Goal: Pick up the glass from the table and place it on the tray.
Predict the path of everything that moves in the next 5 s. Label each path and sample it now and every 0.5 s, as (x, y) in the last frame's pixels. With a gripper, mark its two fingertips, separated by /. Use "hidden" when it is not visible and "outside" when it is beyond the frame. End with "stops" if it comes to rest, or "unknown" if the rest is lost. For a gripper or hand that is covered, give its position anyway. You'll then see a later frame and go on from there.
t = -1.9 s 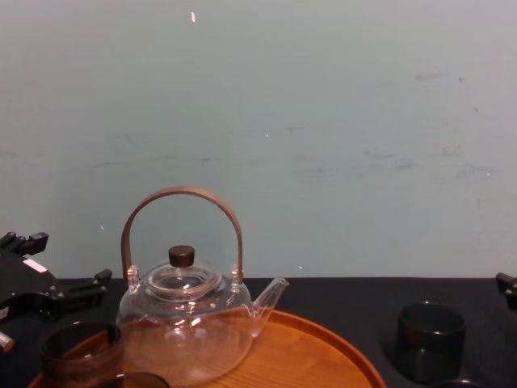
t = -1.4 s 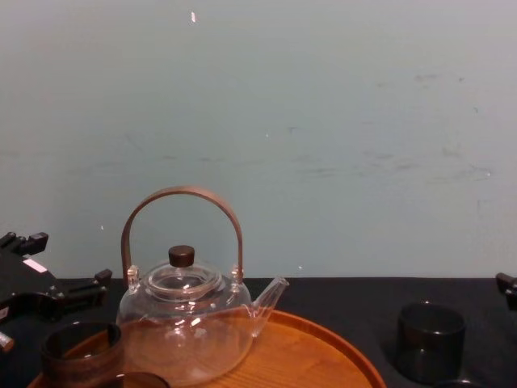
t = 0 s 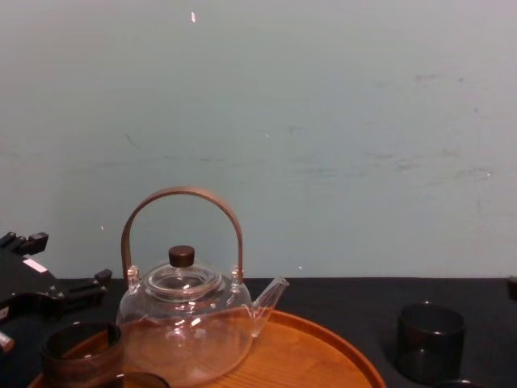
smoky glass cup: (458, 386) (458, 386) (458, 386) (458, 386) (458, 386) (458, 386) (457, 385) (456, 385) (456, 385) (462, 383) (457, 361)
right gripper: (510, 288)/(515, 252) outside outside outside outside outside (454, 386)/(477, 386) (451, 386)/(474, 386) (451, 386)/(473, 386) (454, 386)/(477, 381) (446, 370)/(468, 342)

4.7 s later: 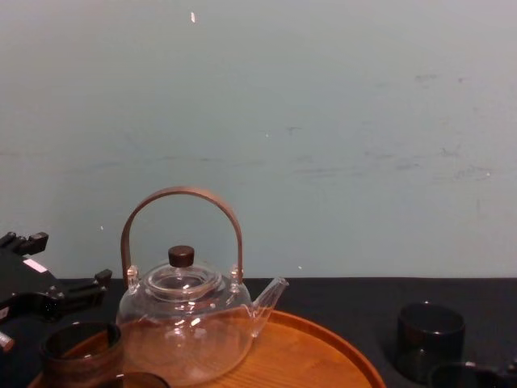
smoky glass cup: (465, 382) (452, 347) (399, 328) (325, 348) (285, 371) (271, 384) (275, 386) stops
right gripper: (456, 386)/(478, 378) (439, 358)/(461, 318) (381, 339)/(406, 288) (306, 365)/(334, 309) (265, 386)/(294, 344) (255, 386)/(284, 380) (258, 386)/(287, 386) (258, 386)/(288, 386) (285, 386)/(316, 384) (312, 386)/(343, 380) (351, 385)/(383, 370)

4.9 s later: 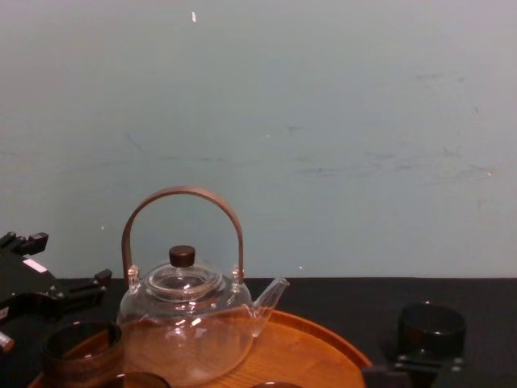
smoky glass cup: (430, 343) (430, 343) (430, 343) (430, 343) (430, 343) (430, 343) (428, 341) (427, 340) (426, 340) (428, 334) (421, 301)
right gripper: (333, 386)/(365, 377) (423, 375)/(453, 338) (467, 359)/(504, 320) (460, 352)/(499, 319) (439, 353)/(474, 319) (418, 353)/(449, 320) (404, 353)/(439, 321) (396, 353)/(434, 323) (395, 352)/(436, 325) (398, 345)/(438, 318) (390, 313)/(428, 284)

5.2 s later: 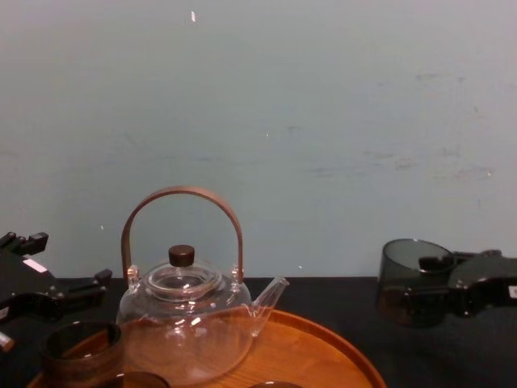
smoky glass cup: (414, 283) (367, 294) (320, 305) (307, 336) (308, 356) (308, 359) stops
right gripper: (384, 295)/(421, 264) (339, 308)/(372, 274) (295, 322)/(322, 283) (283, 356)/(309, 316) (283, 378)/(311, 336) (283, 381)/(311, 339) (283, 381)/(313, 337) (298, 376)/(327, 331) (358, 356)/(385, 313) (423, 314)/(457, 277) (457, 313)/(507, 283)

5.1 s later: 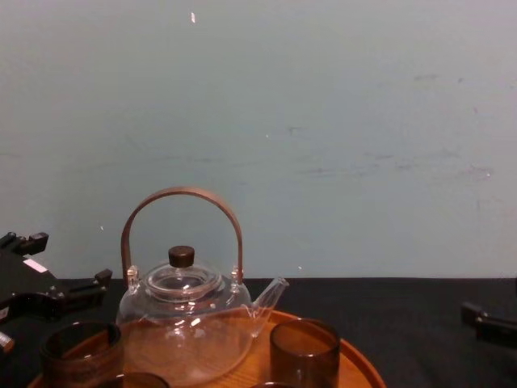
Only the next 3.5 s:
right gripper: (464, 313)/(515, 285) (465, 330)/(515, 300) stops

